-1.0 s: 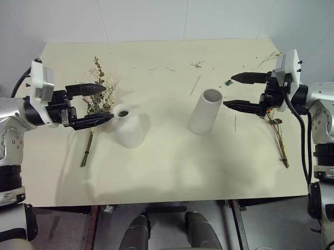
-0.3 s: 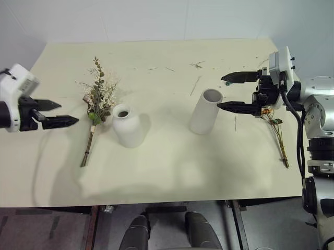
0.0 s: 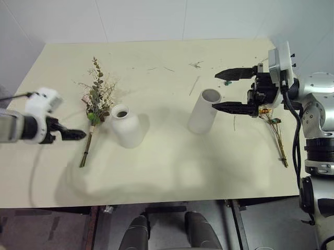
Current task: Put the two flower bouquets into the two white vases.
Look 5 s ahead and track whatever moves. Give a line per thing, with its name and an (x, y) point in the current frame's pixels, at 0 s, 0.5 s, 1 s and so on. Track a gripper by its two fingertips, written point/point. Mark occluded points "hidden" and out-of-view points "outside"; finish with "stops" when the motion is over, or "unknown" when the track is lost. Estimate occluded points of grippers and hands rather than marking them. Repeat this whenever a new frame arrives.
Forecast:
pink rose bouquet: (98, 106) (103, 104) (99, 104) (58, 22) (83, 13) (100, 26) (77, 37) (63, 39) (112, 45) (129, 61) (128, 65)
left gripper: (83, 132)/(87, 135) (102, 137)/(102, 140) (87, 136)/(87, 139) (86, 63)/(87, 65) (115, 63)/(117, 65) (129, 80)/(131, 82) (126, 83)/(134, 95) (121, 76)/(130, 98) (145, 80)/(149, 105) (125, 89)/(128, 118) (111, 112)/(109, 143)
right gripper: (214, 76)/(212, 106) (213, 79)/(213, 116) (215, 83)/(215, 118) (218, 86)/(217, 120) (218, 84)/(214, 116) (220, 82)/(214, 113) (222, 83)/(215, 113) (226, 81)/(218, 110) (232, 84)/(223, 113) (232, 85)/(223, 114) (281, 98)/(263, 114)

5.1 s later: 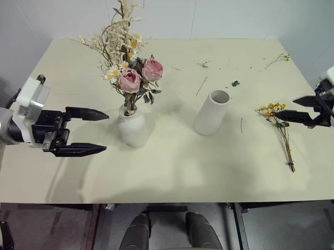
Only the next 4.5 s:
pink rose bouquet: (127, 65) (124, 63) (121, 63) (121, 63) (121, 63) (125, 63) (126, 64) stops
yellow dried flower bouquet: (276, 127) (276, 127) (276, 127) (268, 78) (261, 18) (245, 21) (225, 31) (215, 49) (205, 67) (201, 78)
left gripper: (109, 117)/(106, 148) (123, 110)/(123, 144) (132, 109)/(133, 145) (129, 101)/(131, 135) (125, 93)/(129, 123) (118, 87)/(126, 120) (113, 86)/(124, 119) (107, 90)/(116, 121) (101, 93)/(109, 124) (95, 96)/(103, 126)
right gripper: (293, 101)/(273, 114) (292, 121)/(274, 132) (286, 132)/(271, 142) (270, 94)/(263, 100) (253, 45)/(251, 48) (238, 39)/(235, 42) (218, 52)/(216, 55) (232, 68)/(227, 79) (245, 83)/(238, 103) (254, 93)/(245, 117)

